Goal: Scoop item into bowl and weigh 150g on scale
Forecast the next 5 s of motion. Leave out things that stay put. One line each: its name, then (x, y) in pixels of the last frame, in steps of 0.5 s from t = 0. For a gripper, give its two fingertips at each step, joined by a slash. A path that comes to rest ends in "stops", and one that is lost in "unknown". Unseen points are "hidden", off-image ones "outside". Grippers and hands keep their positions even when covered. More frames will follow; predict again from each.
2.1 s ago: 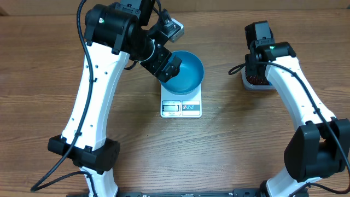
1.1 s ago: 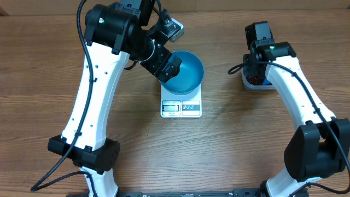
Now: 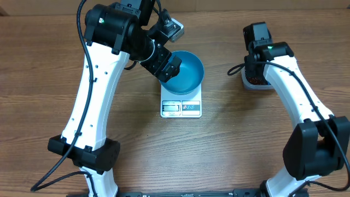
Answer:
blue scoop: (266, 76) (264, 76) (263, 76) (263, 74) (266, 72) (265, 72) (265, 72) (267, 72) (270, 70) (272, 65) (269, 54)
robot's right gripper: (265, 68)/(265, 68) (258, 72)/(258, 72) (255, 72)/(255, 72) (258, 69)/(258, 69) (267, 69)/(268, 69) (264, 71)/(264, 71) (267, 71)/(267, 71) (271, 72)/(271, 72) (278, 71)/(278, 71) (283, 66)/(283, 66) (282, 58)/(282, 58)

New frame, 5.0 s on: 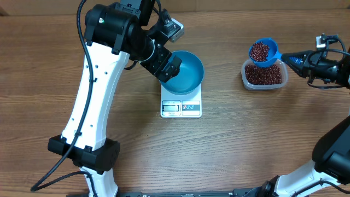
blue scoop: (269, 54) (269, 54) (269, 55) (269, 56) (269, 57) (269, 57) (269, 58) (269, 58) stops
robot's left gripper: (154, 55)/(178, 73) (156, 50)/(179, 69) (164, 57)/(174, 64) (176, 82)/(176, 82) (196, 95)/(196, 95) (195, 107)/(195, 107) (191, 107)/(192, 107) (187, 105)/(187, 105) (188, 108)/(188, 108) stops

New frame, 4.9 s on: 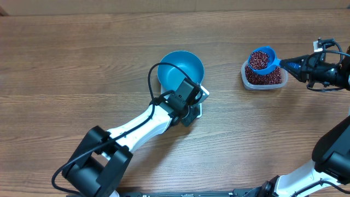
robot's left gripper: (189, 108)/(189, 108) (187, 108)/(188, 108) (185, 106)/(185, 106) (185, 106)/(185, 106) (185, 106)/(185, 106) (185, 106)/(185, 106) (185, 105)/(185, 106) (185, 105)/(185, 105) (185, 105)/(185, 105) (185, 105)/(185, 105) (182, 107)/(182, 107)

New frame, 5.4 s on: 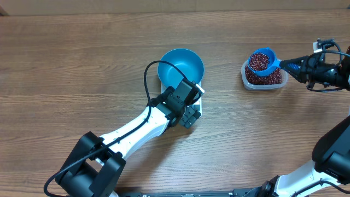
robot's left gripper: (173, 96)/(192, 114) (173, 97)/(191, 114) (182, 107)/(183, 107) (185, 106)/(185, 106) (185, 106)/(185, 106) (185, 107)/(185, 107) (186, 106)/(186, 106) (186, 106)/(186, 106) (184, 106)/(185, 106) stops

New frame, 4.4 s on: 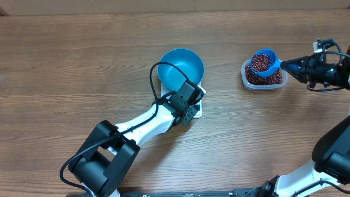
robot's left gripper: (184, 106)/(184, 106) (183, 106)/(183, 106) (181, 110)/(182, 112) (172, 95)/(193, 114) (167, 94)/(189, 114) (149, 106)/(173, 128) (143, 100)/(168, 120) (147, 108)/(169, 128) (150, 106)/(171, 126) stops

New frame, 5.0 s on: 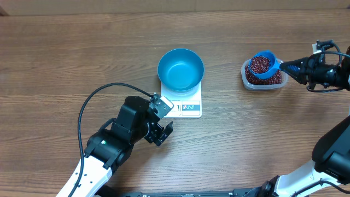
blue scoop: (269, 65) (269, 65) (269, 65) (269, 66) (258, 62) (229, 52) (206, 61) (194, 65) (188, 64) (188, 60) (189, 58)
robot's right gripper: (281, 67)/(281, 67) (281, 67)/(281, 67) (281, 67)/(281, 67) (281, 67)/(281, 67) (274, 65)/(274, 65) (243, 49)/(243, 49) (215, 61)/(215, 61) (203, 67)/(203, 67) (198, 60)/(198, 60) (193, 60)/(193, 60) (195, 59)/(195, 59)

